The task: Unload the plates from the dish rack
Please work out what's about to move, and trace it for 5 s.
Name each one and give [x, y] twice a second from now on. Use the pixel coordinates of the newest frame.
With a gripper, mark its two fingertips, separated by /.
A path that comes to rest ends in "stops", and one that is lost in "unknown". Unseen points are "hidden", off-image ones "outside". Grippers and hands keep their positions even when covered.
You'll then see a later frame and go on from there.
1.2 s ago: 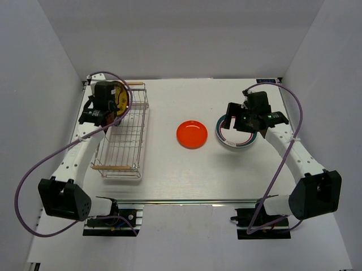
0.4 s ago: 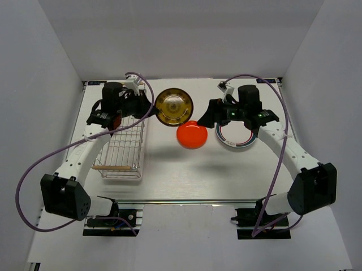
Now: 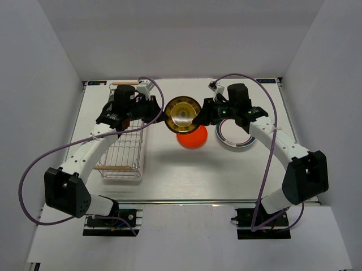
yellow patterned plate: [183, 115] [187, 118] [192, 121] [193, 128] [193, 130] stops
blue-green patterned plate: hidden hidden hidden hidden hidden hidden hidden [116, 111] [116, 111] [116, 109] [115, 101]
robot's left gripper: [168, 117]/[168, 117] [166, 119]/[169, 119] [137, 116]/[155, 112] [114, 120]/[133, 112] [114, 123]/[132, 115] [114, 124]/[132, 116] [108, 120]/[126, 113] [100, 107]/[115, 104] [104, 104]/[109, 102] [106, 103]/[109, 103] [98, 93]/[99, 93]
robot's right gripper: [192, 122]/[197, 120] [194, 120]/[194, 120] [201, 123]/[202, 123] [203, 132]/[204, 132] [202, 131]/[205, 132] [197, 132]/[211, 135] [200, 123]/[214, 124] [214, 128]/[230, 130] [220, 127]/[236, 130] [223, 123]/[240, 127] [224, 121]/[240, 125]

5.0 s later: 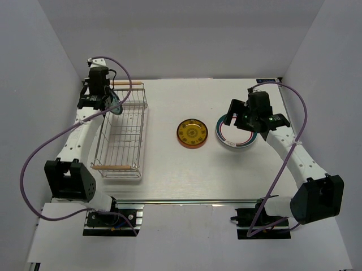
blue-green patterned plate: [114, 101] [129, 90] [167, 118] [183, 130] [186, 129] [191, 131] stops
robot's left gripper: [98, 93]/[99, 93] [114, 82]/[115, 82] [161, 113]/[161, 113] [171, 118]/[172, 118] [154, 111]/[170, 110] [128, 116]/[146, 110] [125, 117]/[144, 112] [123, 117]/[142, 111] [107, 124]/[127, 117] [95, 131]/[116, 123] [95, 130]/[115, 121]
robot's right gripper: [224, 121]/[240, 125] [211, 118]/[224, 120] [197, 116]/[207, 115] [194, 123]/[195, 123] [199, 123]/[199, 123] [202, 128]/[202, 128] [200, 125]/[208, 127] [199, 123]/[213, 125] [238, 115]/[257, 118] [253, 124]/[273, 130] [256, 124]/[276, 131]

